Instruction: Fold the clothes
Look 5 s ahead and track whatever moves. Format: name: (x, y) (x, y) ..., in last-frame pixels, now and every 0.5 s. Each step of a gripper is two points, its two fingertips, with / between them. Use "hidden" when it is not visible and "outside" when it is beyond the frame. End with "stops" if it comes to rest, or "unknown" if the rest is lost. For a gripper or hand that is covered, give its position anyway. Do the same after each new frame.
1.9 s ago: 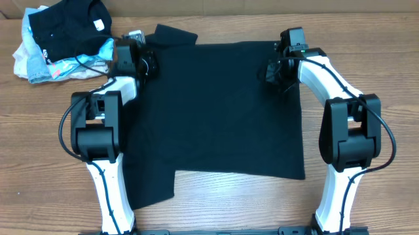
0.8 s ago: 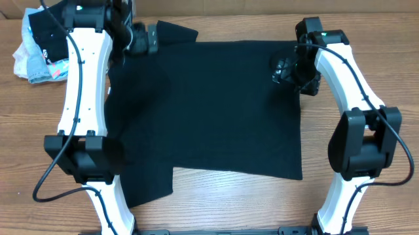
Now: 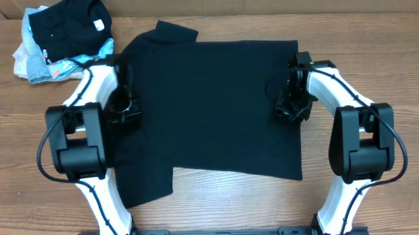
black T-shirt: (201, 110) (200, 111) (206, 112) (206, 112) (205, 113) (204, 113) (216, 110) (221, 109) stops
robot's left gripper: (132, 127)/(132, 127) (127, 129)/(129, 128) (130, 130)/(141, 125) (131, 125)/(137, 122) (123, 127)/(130, 124) (116, 135)/(128, 129) (118, 137)/(131, 131) (108, 134)/(137, 119) (127, 146)/(159, 137) (136, 186)/(165, 173) (139, 200)/(168, 184)
robot's right gripper: (278, 119)/(287, 122) (284, 124)/(287, 126) (311, 119)/(311, 119) (303, 109)/(320, 121) (280, 124)/(286, 125) (282, 140)/(282, 140) (302, 130)/(303, 130) (300, 108)/(329, 123) (300, 104)/(328, 119) (300, 100)/(328, 114) (300, 99)/(328, 114)

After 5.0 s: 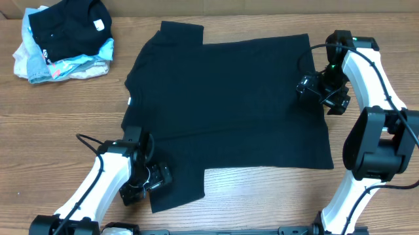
black T-shirt: (221, 109) (221, 109) (221, 109) (221, 109) (221, 109) (221, 109) (221, 109) (221, 110) (222, 112) (223, 101) (223, 92)
robot's left gripper: (139, 200)/(168, 184) (143, 191)/(166, 173) (150, 183)/(159, 175) (161, 179)/(161, 178) (164, 180)/(164, 179) (164, 179)/(164, 179) (164, 179)/(164, 179) (165, 179)/(165, 179) (174, 186)/(174, 186) (154, 168)/(154, 168) (143, 129)/(143, 129)
robot's right gripper: (300, 99)/(328, 114) (300, 99)/(328, 114) (300, 100)/(328, 114) (320, 99)/(348, 119) (317, 119)/(341, 141) (317, 137)/(337, 162) (315, 145)/(331, 170) (322, 158)/(323, 160) (323, 163)/(323, 163) (340, 149)/(340, 149) (341, 123)/(341, 123)

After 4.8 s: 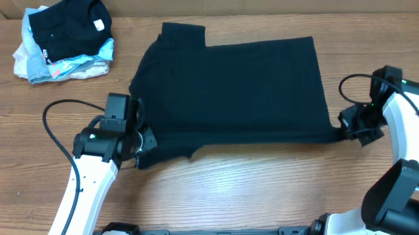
black T-shirt: (223, 95) (223, 89) (223, 83) (224, 81) (224, 81) (224, 80) (224, 81) (221, 84) (217, 93) (217, 97) (217, 97)
robot's left gripper: (145, 141)/(145, 141) (143, 122)/(143, 122) (140, 102)/(140, 102) (142, 93)/(143, 92) (132, 97)/(152, 86) (145, 100)/(149, 99) (163, 122)/(163, 122) (149, 129)/(149, 129) (140, 143)/(140, 143) (130, 139)/(130, 139) (141, 118)/(141, 118)
robot's right gripper: (344, 137)/(344, 137) (339, 107)/(339, 107) (328, 89)/(328, 89) (325, 89)/(325, 90) (316, 70)/(334, 89) (320, 79)/(332, 88) (319, 96)/(319, 96) (314, 105)/(314, 105) (312, 117)/(312, 117) (325, 124)/(325, 125) (321, 107)/(321, 107)

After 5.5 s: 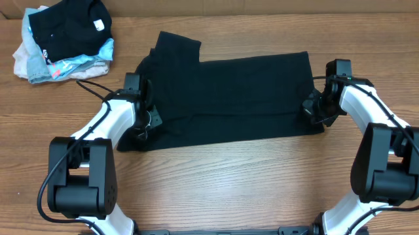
black T-shirt: (217, 97) (217, 97) (217, 118) (217, 122) stops
robot's left gripper: (150, 129)/(150, 129) (151, 132)/(151, 132) (149, 156)/(150, 156) (134, 135)/(137, 133) (134, 84)/(162, 79) (145, 60)/(170, 59) (150, 58)/(170, 58) (144, 65)/(163, 65) (146, 65)/(163, 65) (146, 67)/(163, 67) (151, 66)/(157, 66)
robot's right gripper: (307, 116)/(307, 116) (307, 121)/(307, 121) (309, 136)/(309, 136) (325, 132)/(331, 137) (306, 68)/(331, 86) (294, 80)/(318, 95) (288, 93)/(312, 108) (288, 93)/(312, 108) (288, 93)/(312, 107) (289, 90)/(312, 104) (294, 68)/(319, 78)

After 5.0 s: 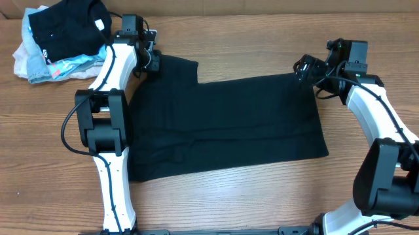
black T-shirt: (217, 122) (217, 122) (217, 122) (217, 122) (219, 122) (223, 124) (226, 132) (229, 138) (228, 141) stops
robot's left gripper: (151, 66)/(157, 66) (153, 64)/(155, 64) (153, 64)/(155, 64) (154, 65)/(154, 65) (150, 70)/(150, 70) (141, 79)/(141, 79) (140, 97)/(140, 97) (149, 127)/(149, 127) (150, 141)/(150, 141) (148, 153)/(150, 152) (138, 151)/(159, 148)
robot's right gripper: (294, 68)/(319, 78) (299, 69)/(322, 76) (291, 75)/(312, 81) (303, 80)/(305, 81) (315, 72)/(316, 72) (316, 83)/(316, 83) (339, 97)/(339, 97) (340, 108)/(340, 108) (339, 120)/(341, 121) (333, 133)/(336, 135) (320, 122)/(349, 138)

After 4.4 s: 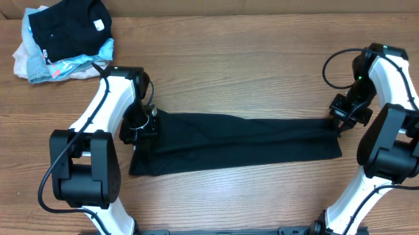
black T-shirt: (227, 142) (227, 142) (227, 142) (227, 142) (226, 142) (232, 140) (236, 138) (222, 139) (219, 139) stops
robot's left gripper: (149, 150)/(149, 150) (135, 156)/(159, 152) (142, 122)/(163, 118) (165, 123)/(193, 121) stops
robot's right gripper: (335, 131)/(336, 132) (320, 125)/(350, 140) (322, 107)/(349, 123) (327, 116)/(351, 133) (314, 131)/(328, 141) (326, 138)/(326, 138) (328, 121)/(328, 121) (275, 131)/(275, 131) (234, 132)/(252, 132) (243, 134)/(270, 134) (243, 147)/(243, 147)

